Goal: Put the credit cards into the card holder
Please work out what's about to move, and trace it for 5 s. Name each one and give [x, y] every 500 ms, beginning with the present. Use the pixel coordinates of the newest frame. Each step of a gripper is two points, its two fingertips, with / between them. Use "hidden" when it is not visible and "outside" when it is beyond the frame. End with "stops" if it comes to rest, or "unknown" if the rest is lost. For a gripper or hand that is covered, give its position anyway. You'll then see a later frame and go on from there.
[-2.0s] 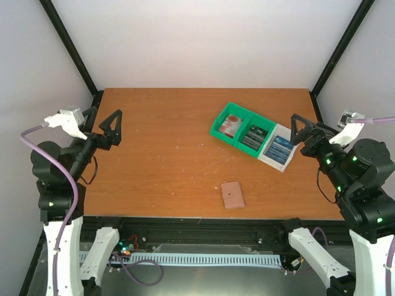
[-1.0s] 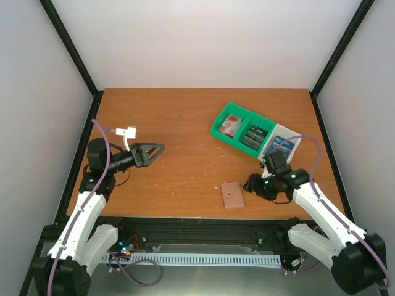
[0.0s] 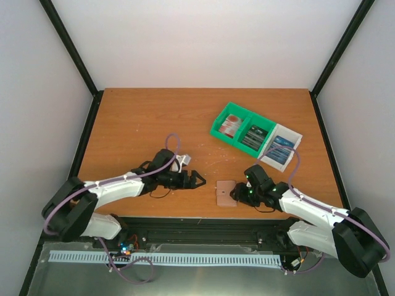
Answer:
pink card holder: [226, 193] [226, 193] [225, 194] [224, 194] [224, 194] [225, 192] [226, 191] [226, 191] [226, 191] [222, 190] [219, 189]
robot's left gripper: [191, 183]/[205, 182] [210, 187]/[218, 187] [215, 191]/[218, 191] [214, 192]/[215, 192] [215, 191]/[217, 191] [212, 185]/[221, 186] [212, 188]/[226, 192] [208, 185]/[218, 187] [202, 181]/[215, 183] [205, 189]/[213, 188] [207, 188]/[207, 188]
robot's right gripper: [231, 194]/[239, 197] [230, 191]/[238, 194] [228, 192]/[234, 195] [227, 192]/[234, 195] [227, 194]/[229, 195] [228, 190]/[229, 191] [228, 190]/[228, 191] [229, 190]/[230, 191] [229, 191]/[230, 191] [223, 187]/[224, 188] [220, 187]/[225, 189]

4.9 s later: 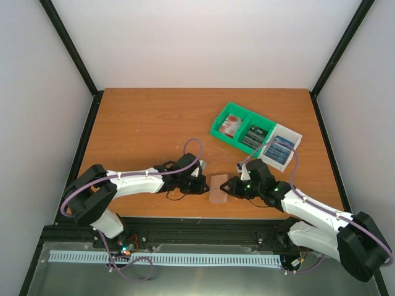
robot's left gripper: [207, 189]/[208, 189] [205, 185]/[205, 185] [207, 184]/[208, 184] [207, 184]/[207, 184] [205, 184]/[205, 184] [204, 184]/[204, 184] [202, 186]/[202, 186] [201, 189]/[201, 189] [196, 189]/[201, 189] [194, 185]/[202, 184] [202, 187]/[207, 186]
robot's right gripper: [221, 187]/[223, 188] [219, 185]/[234, 187] [213, 187]/[229, 189] [215, 190]/[228, 191] [222, 188]/[236, 189] [232, 187]/[246, 187] [229, 178]/[234, 178] [220, 184]/[224, 184] [218, 189]/[227, 188] [214, 190]/[226, 188] [213, 189]/[226, 188]

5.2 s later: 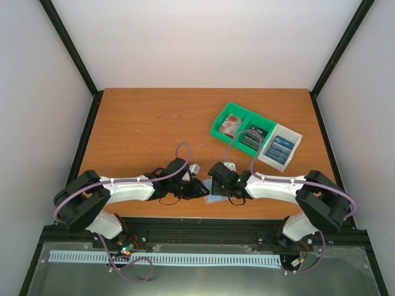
robot's left gripper: [204, 193]/[209, 192] [200, 194]/[205, 193] [196, 189]/[202, 189] [193, 176]/[205, 176] [198, 157]/[209, 154] [204, 142]/[216, 137] [206, 138]/[219, 132] [206, 137]/[219, 131] [205, 136]/[218, 130] [206, 135]/[219, 129] [208, 132]/[222, 126]
robot's right gripper: [213, 187]/[226, 188] [217, 187]/[229, 189] [226, 154]/[239, 155] [250, 129]/[262, 127] [252, 126]/[258, 122] [251, 133]/[257, 128] [251, 134]/[257, 129] [252, 133]/[257, 129] [254, 132]/[260, 128] stops

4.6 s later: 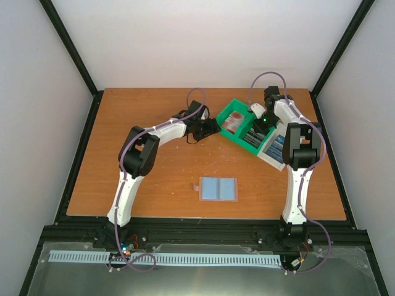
robot's left gripper: [207, 135]/[219, 129] [209, 130]/[223, 123] [210, 128]/[221, 121] [209, 128]/[218, 123] stops

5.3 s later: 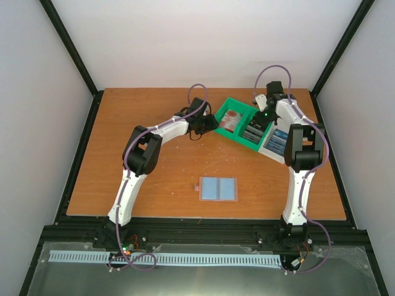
black credit card: [259, 125] [259, 124] [260, 118] [261, 109] [247, 126] [233, 156] [227, 173] [224, 182] [223, 185] [220, 187] [217, 188]
robot's left gripper: [208, 129]/[216, 126] [208, 129]/[216, 126] [208, 129]/[217, 125] [204, 134]/[216, 130] [198, 136]/[212, 131] [198, 158]/[210, 154] [199, 178]/[206, 175] [197, 184]/[203, 183] [196, 188]/[201, 186] stops
robot's right gripper: [261, 122]/[264, 120] [260, 122]/[262, 120] [260, 121]/[261, 121] [263, 104]/[264, 104] [249, 127]/[250, 128] [238, 155]/[238, 155] [229, 181]/[229, 181] [225, 183]/[225, 184] [225, 185]/[225, 185] [222, 186]/[222, 186] [218, 188]/[218, 188]

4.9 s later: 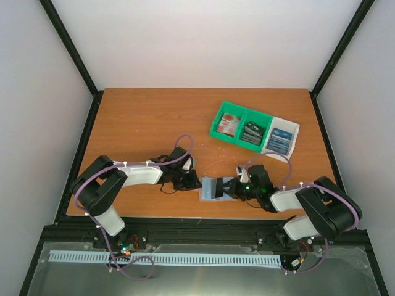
black credit card: [217, 188] [214, 189] [213, 189] [215, 189] [214, 189] [212, 190] [210, 191] [208, 192] stops
robot's left gripper: [198, 187]/[202, 187] [198, 187]/[201, 186] [198, 187]/[201, 186] [196, 188]/[202, 187] [196, 190]/[200, 188] [197, 190]/[201, 189] [198, 190]/[202, 189] [197, 191]/[202, 190] [198, 192]/[201, 191] [197, 192]/[202, 191] [193, 178]/[208, 176]
robot's right gripper: [218, 188]/[219, 188] [215, 188]/[215, 189] [214, 191]/[215, 192] [217, 186]/[224, 190] [217, 190]/[220, 191] [214, 192]/[214, 192] [211, 193]/[211, 193] [213, 197]/[218, 199] [212, 198]/[212, 199] [212, 196]/[214, 197] [238, 166]/[249, 167]

